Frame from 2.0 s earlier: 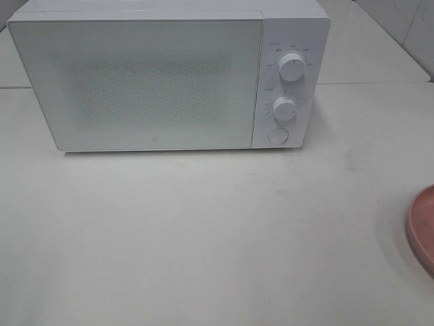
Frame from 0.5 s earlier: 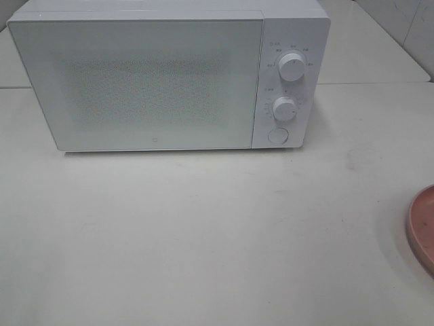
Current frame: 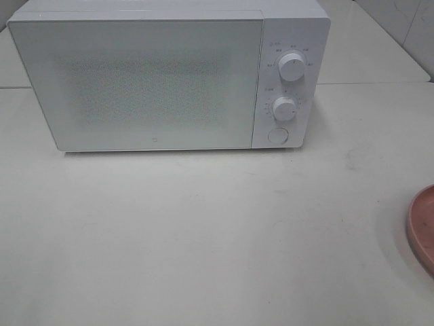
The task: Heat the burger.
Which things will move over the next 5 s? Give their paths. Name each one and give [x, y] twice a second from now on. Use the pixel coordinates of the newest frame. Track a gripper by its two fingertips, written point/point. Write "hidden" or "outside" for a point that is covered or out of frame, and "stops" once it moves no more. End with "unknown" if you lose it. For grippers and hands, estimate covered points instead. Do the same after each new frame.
black robot gripper: outside outside outside outside [349, 109]/[349, 141] [337, 119]/[336, 150] [323, 132]/[319, 160] [309, 145]/[303, 171] [319, 156]/[317, 173] [324, 165]/[324, 174] [307, 162]/[308, 170]

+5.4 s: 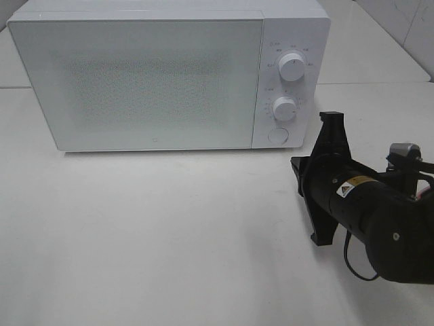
white microwave door: [145, 84] [145, 84] [145, 84] [145, 84] [145, 84] [142, 90] [126, 117] [106, 139] [98, 145] [90, 151] [85, 154]
black robot gripper: [294, 160]/[296, 168] [289, 149]/[290, 157] [283, 138]/[284, 145] [279, 132]/[280, 139] [278, 134]/[279, 140] [273, 134]/[273, 140] [273, 133]/[274, 139] [273, 133]/[274, 139] [273, 136]/[271, 143] [272, 139]/[269, 147] [291, 148]/[286, 158]

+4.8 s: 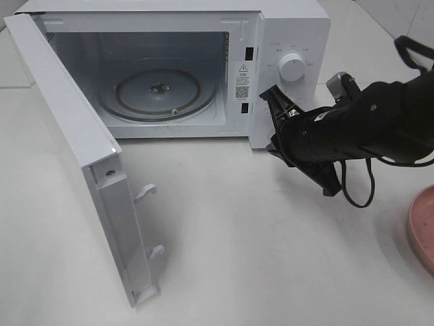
black robot gripper: [272, 141]/[268, 149] [320, 158]/[313, 172] [369, 176]/[358, 195] [417, 194]/[403, 219] [421, 216]/[397, 238] [412, 234]/[387, 254] [406, 246]/[383, 266] [415, 251]/[398, 267] [425, 252]/[417, 263] [432, 252]/[426, 262] [433, 237]/[431, 247]

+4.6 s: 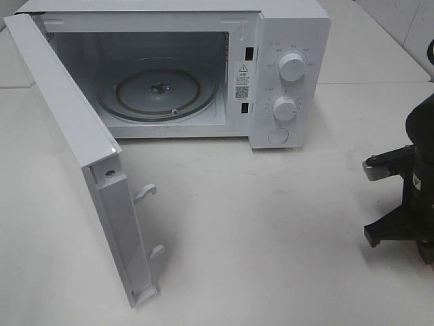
pink plate: [433, 230] hidden hidden hidden [412, 190] [389, 185] [349, 178] [310, 170] [274, 170] [248, 162] [233, 159]
burger: hidden hidden hidden hidden hidden hidden hidden [299, 135] [255, 136] [227, 127] [210, 125]
black robot gripper: [433, 252]/[428, 262] [433, 234]/[432, 243] [433, 222]/[433, 232] [429, 219]/[426, 231] [410, 217]/[407, 229] [385, 212]/[382, 224] [360, 205]/[357, 217] [334, 198]/[332, 211] [312, 194]/[310, 206] [294, 183]/[292, 195] [287, 177]/[285, 188]

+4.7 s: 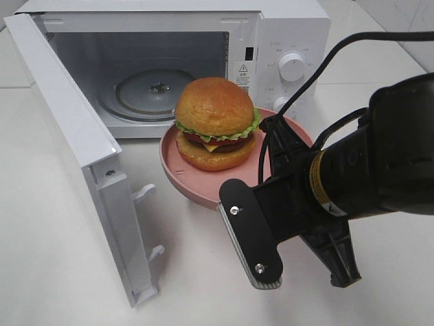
pink plate: [237, 159] [230, 158] [222, 158] [208, 150] [192, 140] [174, 127] [158, 115] [152, 101] [152, 90] [153, 83] [153, 85]
burger: [216, 124] [207, 126] [198, 128] [184, 122] [170, 114] [154, 102] [139, 92] [137, 78] [138, 67] [140, 62] [140, 63]
black robot gripper: [288, 179]/[285, 190] [286, 176]/[284, 187] [284, 172]/[282, 183] [268, 162]/[266, 173] [248, 150]/[246, 161] [225, 134]/[223, 144] [202, 121]/[199, 131] [187, 108]/[185, 116] [180, 98]/[179, 107] [176, 93]/[174, 101] [173, 96]/[172, 104]

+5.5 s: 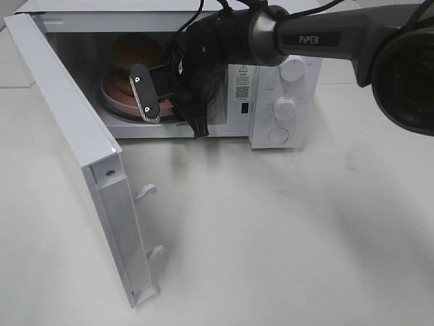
black robot gripper: [174, 97]/[178, 116] [183, 85]/[188, 131] [200, 81]/[204, 145] [224, 89]/[228, 157] [264, 101]/[263, 172] [313, 111]/[306, 179] [397, 146]/[391, 210] outside outside outside outside

